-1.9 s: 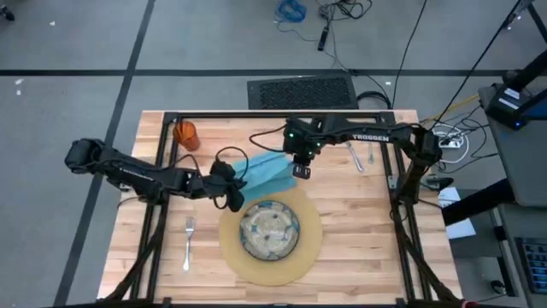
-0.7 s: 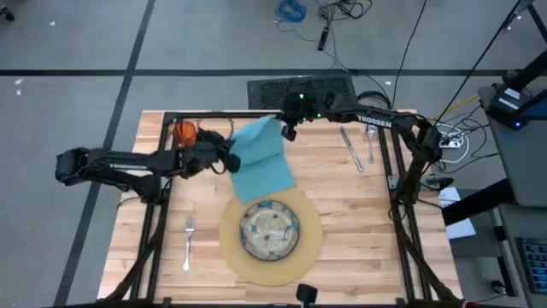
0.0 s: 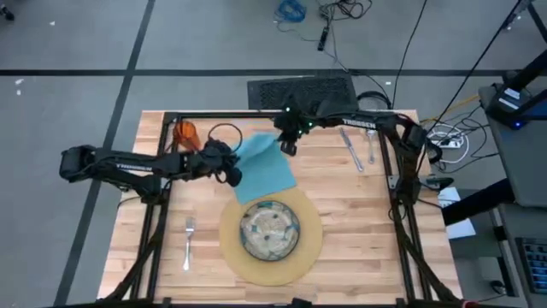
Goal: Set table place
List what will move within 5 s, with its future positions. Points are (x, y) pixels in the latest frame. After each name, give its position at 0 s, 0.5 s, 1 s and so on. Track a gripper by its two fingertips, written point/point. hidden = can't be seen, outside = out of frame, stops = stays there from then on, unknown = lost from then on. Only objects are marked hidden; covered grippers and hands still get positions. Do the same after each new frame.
left gripper: (238, 157)/(237, 159) (243, 170)/(241, 173) (244, 181)/(243, 184) (241, 181)/(240, 184) (239, 181)/(237, 184) (241, 185)/(239, 188) (240, 187)/(244, 195) (238, 180)/(244, 189) (227, 156)/(237, 166) (226, 154)/(235, 164) (225, 153)/(233, 163)
right gripper: (277, 137)/(279, 139) (285, 152)/(286, 155) (290, 160)/(291, 163) (289, 161)/(291, 164) (289, 163)/(291, 165) (289, 163)/(291, 166) (290, 162)/(294, 165) (291, 155)/(300, 158) (285, 133)/(296, 136) (281, 132)/(291, 135) (277, 135)/(288, 137)

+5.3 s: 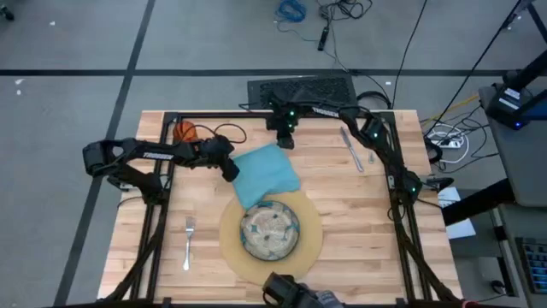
light blue cloth napkin: (263, 174) (263, 174) (263, 174) (263, 174) (264, 174) (265, 174) (264, 174) (264, 173) (266, 172) (272, 158) (273, 146)
left gripper: (225, 153)/(233, 163) (225, 153)/(233, 163) (225, 153)/(233, 163) (225, 153)/(233, 163) (228, 153)/(235, 162) (231, 154)/(235, 160) (232, 156)/(234, 159) (233, 156)/(234, 158) (234, 154)/(235, 157) (242, 145)/(243, 148) (246, 140)/(247, 143)
right gripper: (276, 140)/(287, 142) (274, 142)/(285, 144) (274, 143)/(284, 145) (275, 145)/(282, 146) (276, 143)/(282, 144) (275, 143)/(283, 143) (276, 145)/(284, 146) (279, 146)/(283, 147) (281, 144)/(283, 145) (286, 129)/(288, 130) (294, 122)/(297, 123)

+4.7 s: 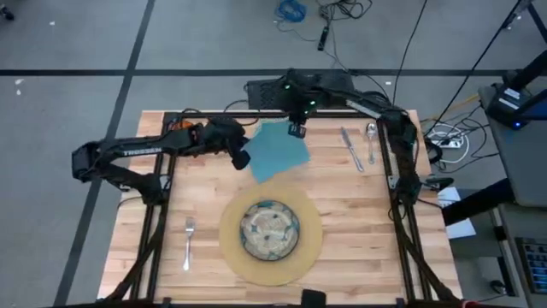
light blue cloth napkin: (275, 149) (272, 144) (272, 145) (273, 143) (279, 166) stops
left gripper: (247, 139)/(248, 142) (245, 141)/(246, 144) (239, 139)/(240, 142) (245, 149)/(246, 151) (252, 169)/(253, 171) (254, 174)/(255, 176) (256, 176)/(256, 178) (255, 172)/(255, 175) (252, 169)/(254, 174) (253, 166)/(259, 174) (258, 166)/(265, 176)
right gripper: (288, 120)/(291, 121) (298, 123)/(301, 124) (297, 116)/(300, 117) (296, 123)/(298, 124) (306, 150)/(309, 151) (304, 150)/(307, 151) (303, 150)/(306, 151) (303, 149)/(306, 150) (301, 148)/(307, 149) (305, 144)/(315, 148) (315, 142)/(328, 148)

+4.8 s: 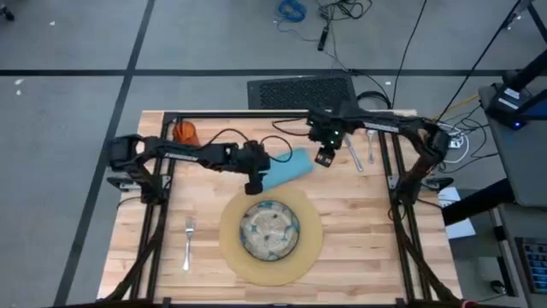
light blue cloth napkin: (279, 169) (279, 169) (279, 169) (279, 169) (279, 169) (279, 169) (279, 169) (279, 169) (259, 170) (230, 188) (218, 215)
left gripper: (256, 166)/(265, 175) (261, 166)/(266, 178) (265, 165)/(268, 181) (267, 165)/(267, 184) (267, 166)/(264, 185) (267, 166)/(261, 187) (262, 172)/(259, 181) (262, 174)/(261, 178) (246, 171)/(246, 175) (224, 195)/(223, 199) (215, 228)/(213, 230)
right gripper: (313, 140)/(325, 146) (319, 144)/(333, 152) (325, 147)/(341, 157) (328, 149)/(345, 160) (328, 149)/(345, 160) (327, 149)/(344, 160) (327, 149)/(344, 160) (327, 149)/(344, 160) (327, 149)/(344, 160) (326, 143)/(336, 164) (321, 151)/(327, 178)

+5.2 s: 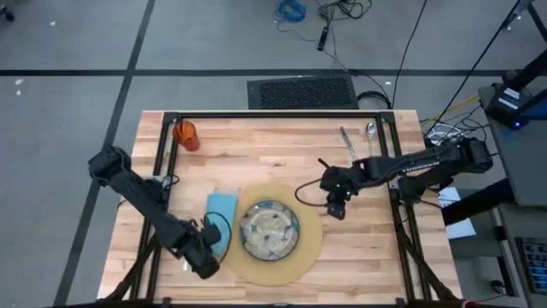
light blue cloth napkin: (218, 226) (217, 233) (216, 238) stops
silver fork: (188, 243) (188, 243) (188, 243) (188, 243) (188, 243) (188, 243) (188, 243) (188, 243) (190, 243) (188, 239) (208, 226)
left gripper: (215, 240)/(212, 242) (215, 245)/(212, 247) (216, 248)/(210, 251) (217, 243)/(206, 240) (212, 235)/(198, 224) (200, 236)/(185, 233) (194, 240)/(181, 240) (193, 243)/(184, 243) (192, 243)/(187, 243) (189, 238)/(186, 238) (210, 224)/(207, 224)
right gripper: (319, 159)/(325, 187) (318, 164)/(324, 197) (317, 167)/(323, 204) (317, 167)/(323, 204) (317, 168)/(323, 205) (316, 170)/(322, 206) stops

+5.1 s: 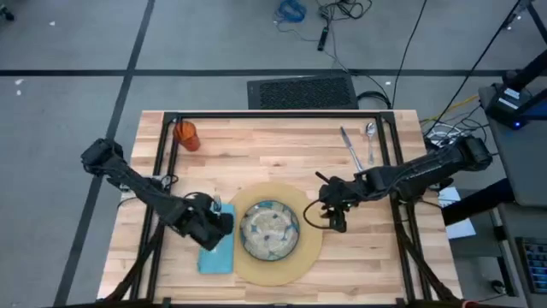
silver fork: (214, 222) (215, 232) stops
left gripper: (215, 221)/(212, 221) (217, 231)/(214, 231) (219, 234)/(215, 234) (221, 229)/(213, 226) (226, 214)/(211, 205) (241, 189)/(220, 179) (254, 162)/(228, 153) (241, 140)/(219, 130) (228, 117)/(210, 107) (218, 99)/(203, 89) (220, 102)/(205, 91)
right gripper: (316, 173)/(321, 209) (317, 181)/(324, 215) (317, 184)/(325, 217) (317, 184)/(324, 217) (316, 184)/(323, 217) (308, 175)/(309, 196) (302, 165)/(300, 174) (316, 158)/(320, 165) (330, 151)/(340, 156) (342, 146)/(357, 150) (345, 150)/(358, 150)

